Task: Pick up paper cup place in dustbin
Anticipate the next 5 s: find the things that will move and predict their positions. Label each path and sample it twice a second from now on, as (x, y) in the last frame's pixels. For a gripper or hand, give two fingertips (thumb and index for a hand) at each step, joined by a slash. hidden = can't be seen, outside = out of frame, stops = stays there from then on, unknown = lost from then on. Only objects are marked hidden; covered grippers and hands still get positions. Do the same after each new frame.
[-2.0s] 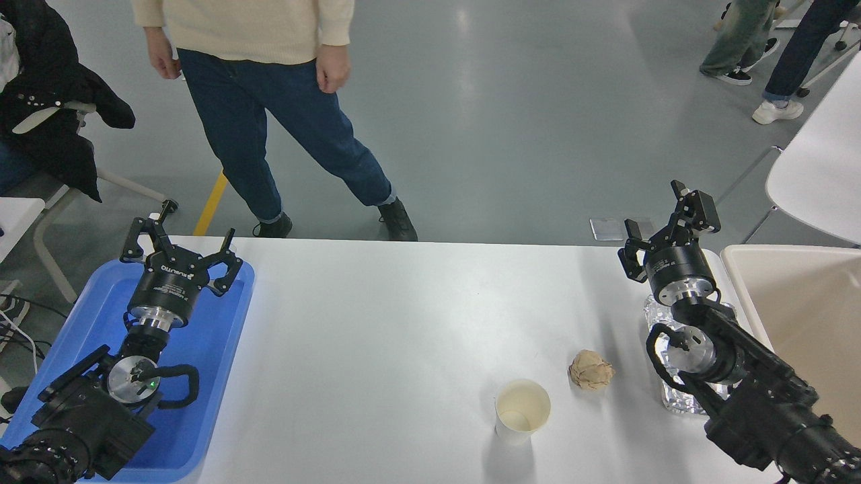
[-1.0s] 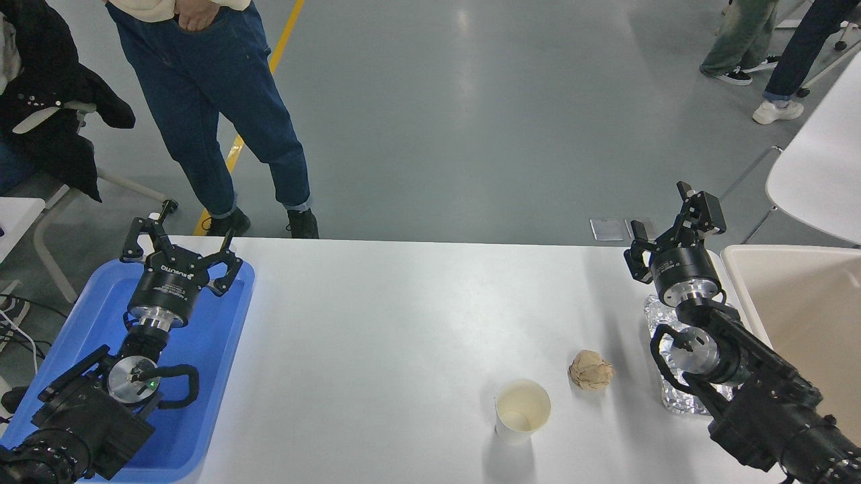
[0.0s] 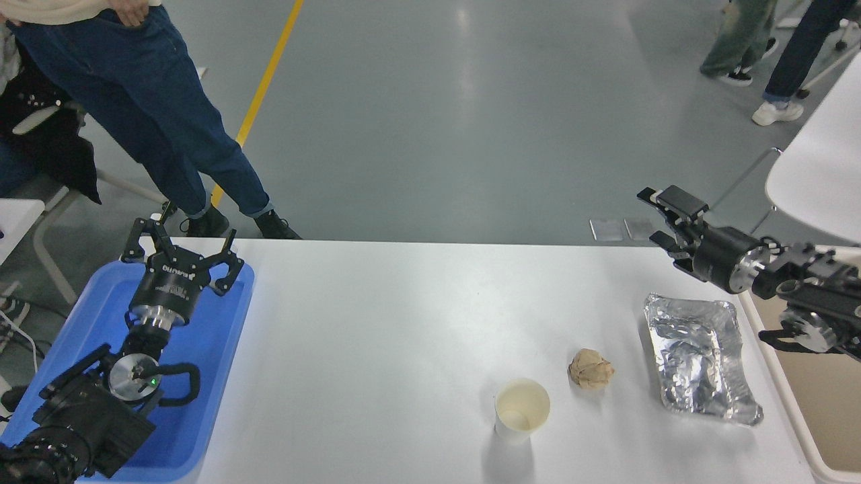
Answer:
white paper cup: (522, 411) (522, 411) (522, 411) (522, 411) (522, 411) (522, 411) (522, 411) (522, 411) (523, 412) (537, 402) (569, 376)
right hand: (118, 16)/(129, 27) (90, 43)/(110, 36) (74, 47)/(97, 47) (82, 47)/(105, 46) (90, 42)/(113, 44) (81, 43)/(106, 46) stops
robot's right gripper: (640, 196)/(651, 236) (638, 211)/(682, 228) (659, 235)/(725, 239) (632, 259)/(705, 253) (605, 306)/(673, 299) (558, 351)/(615, 347) (536, 396)/(590, 393) (529, 413)/(581, 409) (548, 416)/(548, 416) (547, 421)/(547, 421) (583, 392)/(583, 392)

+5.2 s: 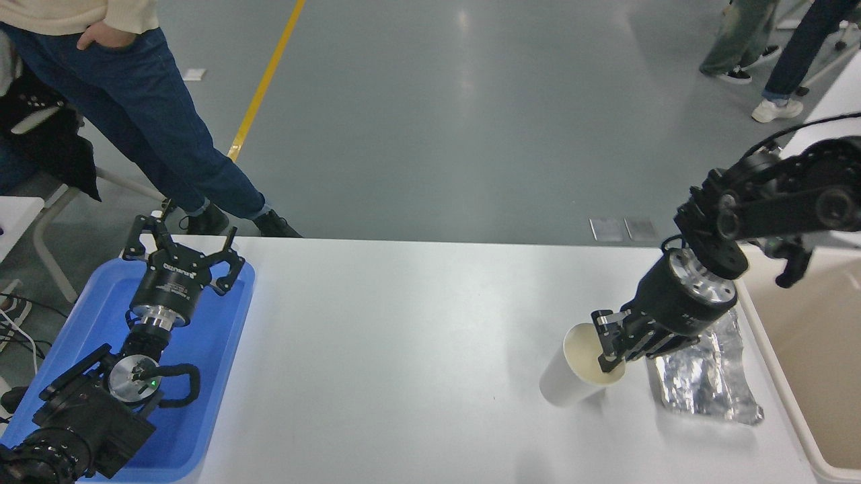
white paper cup: (583, 364) (635, 290) (711, 245) (837, 255) hidden (847, 326) (852, 343) hidden hidden hidden hidden
robot's right gripper: (612, 368)/(612, 368) (654, 273)/(654, 273) (748, 242)/(748, 242) outside outside outside outside outside outside (827, 316)/outside (737, 328)/(806, 349)

